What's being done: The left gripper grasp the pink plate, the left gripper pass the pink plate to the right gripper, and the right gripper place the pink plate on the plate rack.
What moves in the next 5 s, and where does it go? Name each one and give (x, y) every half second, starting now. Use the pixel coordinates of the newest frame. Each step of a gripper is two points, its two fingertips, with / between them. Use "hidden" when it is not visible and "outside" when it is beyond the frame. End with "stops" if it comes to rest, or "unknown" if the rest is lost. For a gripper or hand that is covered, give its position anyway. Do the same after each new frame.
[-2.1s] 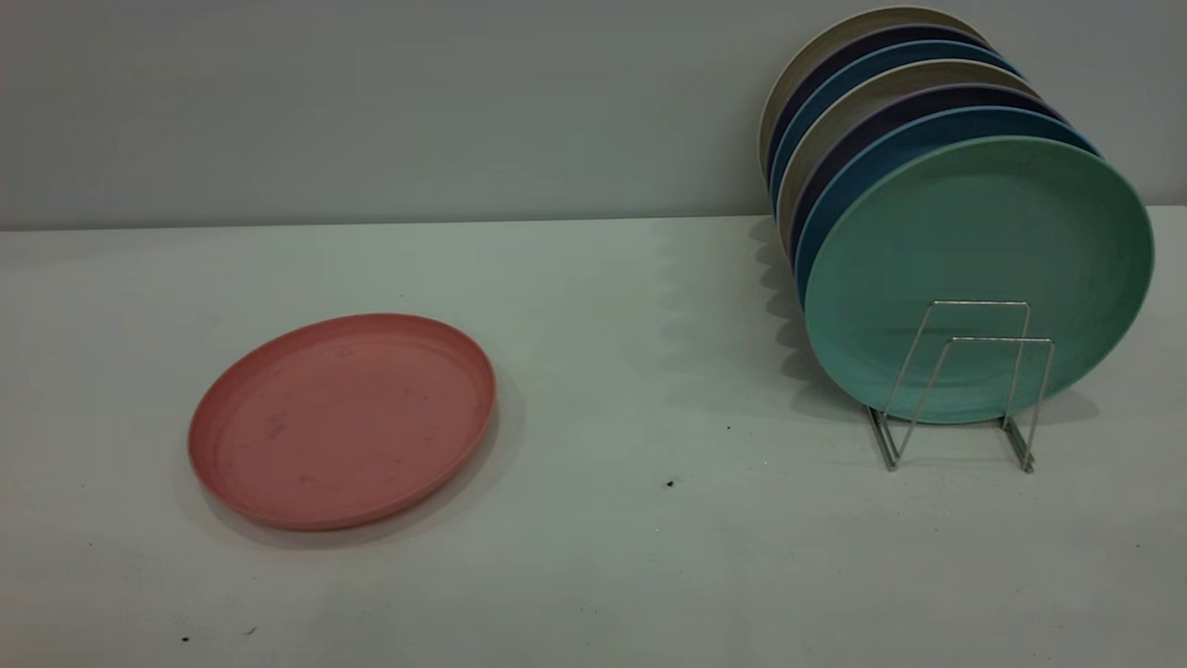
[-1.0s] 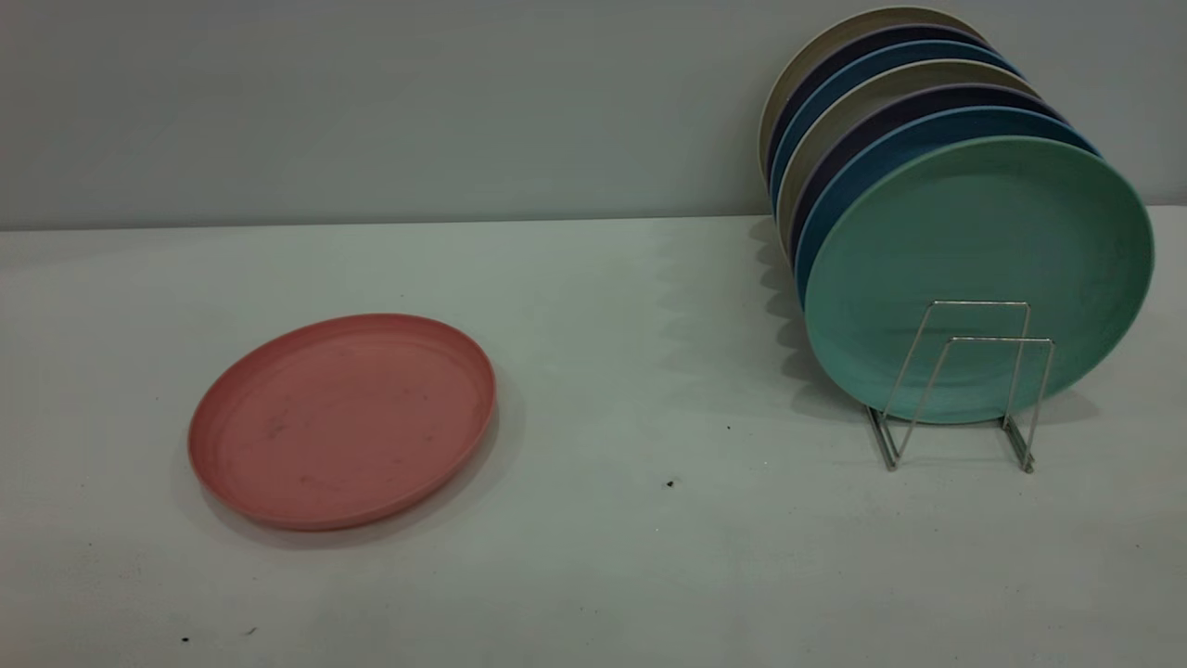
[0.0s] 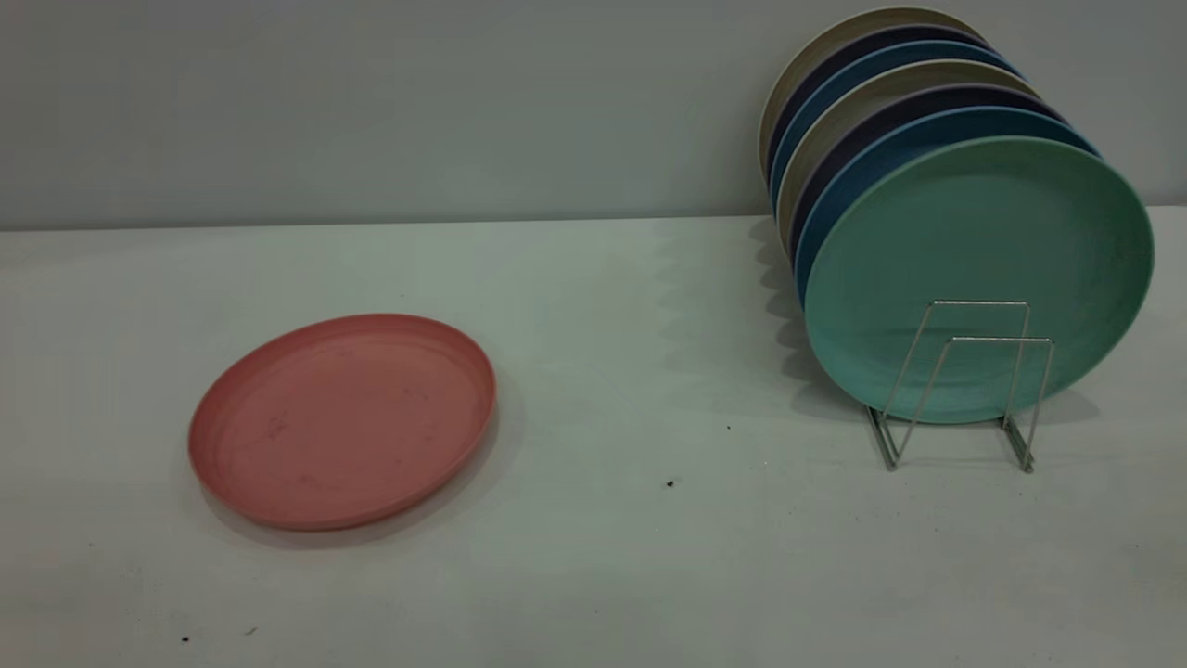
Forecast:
pink plate: (343, 421) (343, 421) (343, 421) (343, 421) (343, 421) (348, 423) (362, 428) (383, 386) (433, 283) (566, 287) (680, 300)
robot's left gripper: outside outside (140, 314)/(194, 281) (156, 433)/(209, 400) (180, 493)/(232, 456) (209, 488)/(254, 451) (232, 472)/(243, 463) (235, 425)/(236, 423) (294, 313)/(295, 312) (404, 306)/(406, 305) (517, 321)/(518, 320)
robot's right gripper: outside outside (1148, 80)/outside (1148, 77)/outside (1148, 76)/outside (1148, 76)/outside (1148, 76)/outside (1128, 72)/(1179, 82) (985, 138)/(1029, 153) (866, 232)/(903, 251) (847, 258)/(880, 279)

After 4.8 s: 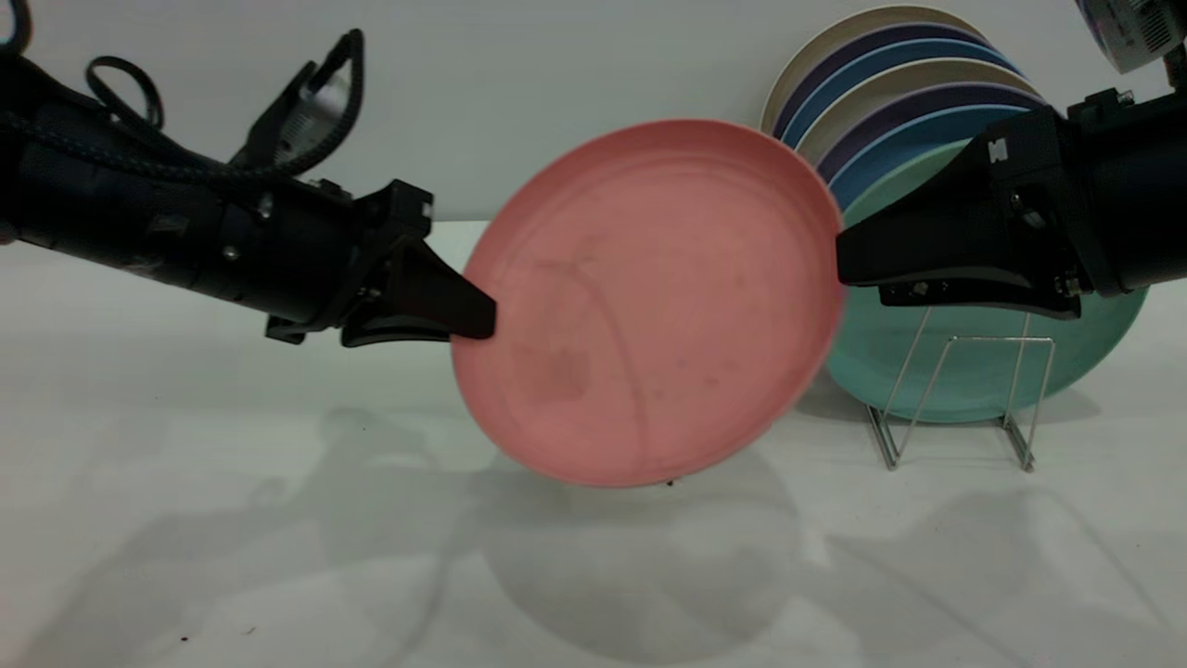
pink plate: (649, 302) (745, 294) (772, 289) (764, 298) (793, 329) (938, 352) (1007, 330) (1028, 226) (1042, 176) (1046, 149) (1041, 141)
robot's left gripper: (486, 320)/(487, 320) (565, 319)/(566, 319) (574, 313)/(578, 310) (533, 320)/(581, 271) (341, 391)/(384, 363) (203, 395)/(247, 357) stops
robot's right gripper: (847, 258)/(882, 280) (850, 258)/(881, 277) (876, 274)/(888, 281) (881, 280)/(890, 284) (903, 302)/(912, 304) (1025, 320)/(1034, 313) (1083, 226)/(1086, 213) (1110, 112)/(1110, 99) (1094, 62)/(1093, 50) (1093, 43)/(1093, 30) outside

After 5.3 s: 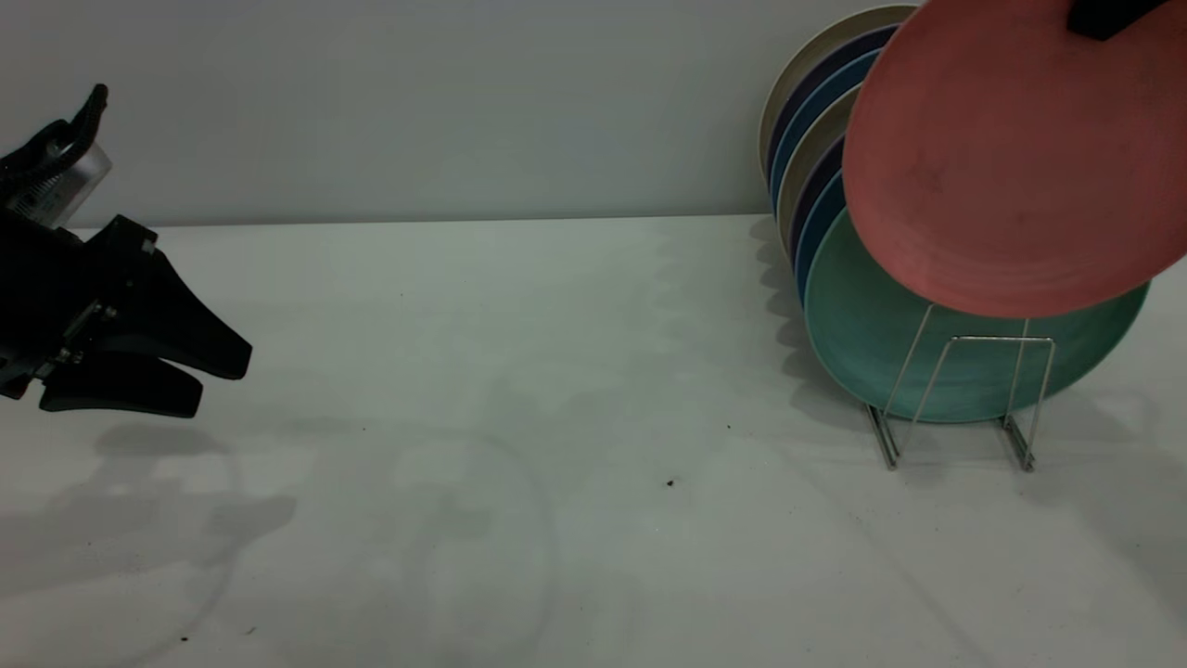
pink plate: (1037, 139) (1027, 170) (1026, 190) (1024, 211) (1002, 271) (994, 315) stops
robot's left gripper: (197, 395)/(243, 358) (197, 395)/(243, 358) (197, 395)/(243, 358) (197, 395)/(243, 358) (197, 395)/(243, 358) (195, 398)/(242, 359) (63, 431)/(131, 403) outside outside outside outside
robot's right gripper: (1088, 19)/(1088, 7) (1079, 58)/(1079, 47) (1079, 67)/(1080, 56) (1082, 85)/(1082, 58) (1082, 109)/(1083, 82) (1004, 103)/(1029, 83) (1057, 149)/(1114, 155) outside outside outside outside

